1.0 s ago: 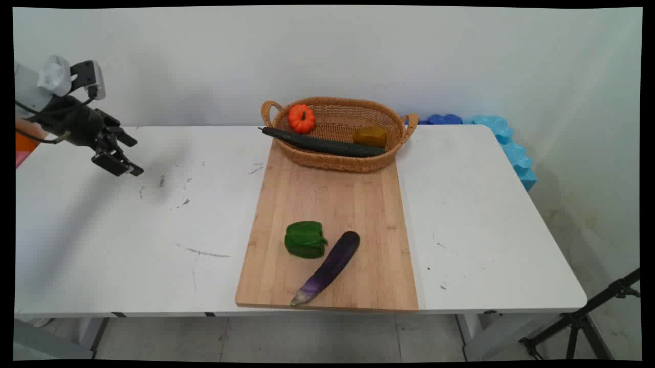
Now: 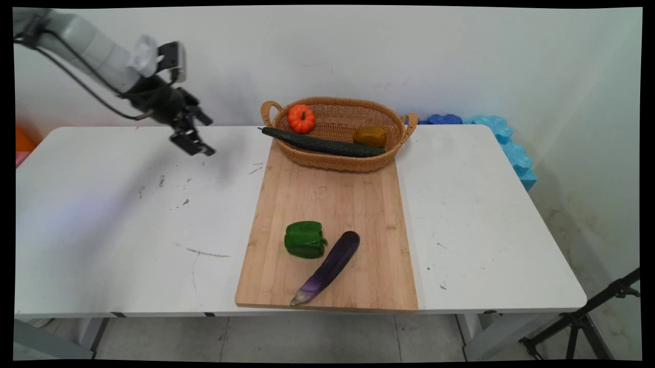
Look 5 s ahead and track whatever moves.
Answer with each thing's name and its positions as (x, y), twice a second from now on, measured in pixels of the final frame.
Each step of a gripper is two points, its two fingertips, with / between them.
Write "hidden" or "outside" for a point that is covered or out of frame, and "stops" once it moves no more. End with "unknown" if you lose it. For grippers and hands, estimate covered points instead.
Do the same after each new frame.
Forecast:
yellow-brown potato: (370, 137) (370, 137) (370, 137) (370, 137) (370, 137) (371, 137) (371, 137) (371, 136) (370, 134) (365, 125) (360, 117)
black robot gripper: (212, 153)/(210, 123) (259, 138)/(261, 110) (307, 130)/(309, 102) (345, 131)/(342, 103) (361, 138)/(358, 111) (368, 142)/(366, 117) (371, 142)/(368, 120) (374, 141)/(371, 123) (374, 139)/(371, 123) (369, 130)/(366, 115) (364, 122)/(361, 106)

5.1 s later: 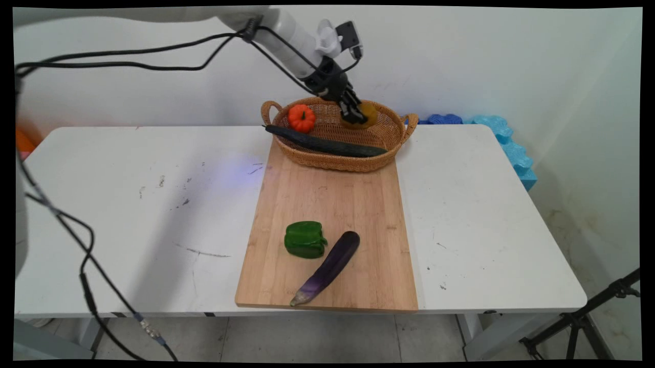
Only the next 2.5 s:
yellow-brown potato: (359, 116) (336, 128) (309, 157) (284, 186) (268, 208) (267, 218)
black robot gripper: (363, 121)/(360, 105) (340, 132)/(337, 114) (311, 163)/(309, 144) (287, 191)/(285, 172) (273, 212)/(271, 194) (273, 222)/(270, 204)

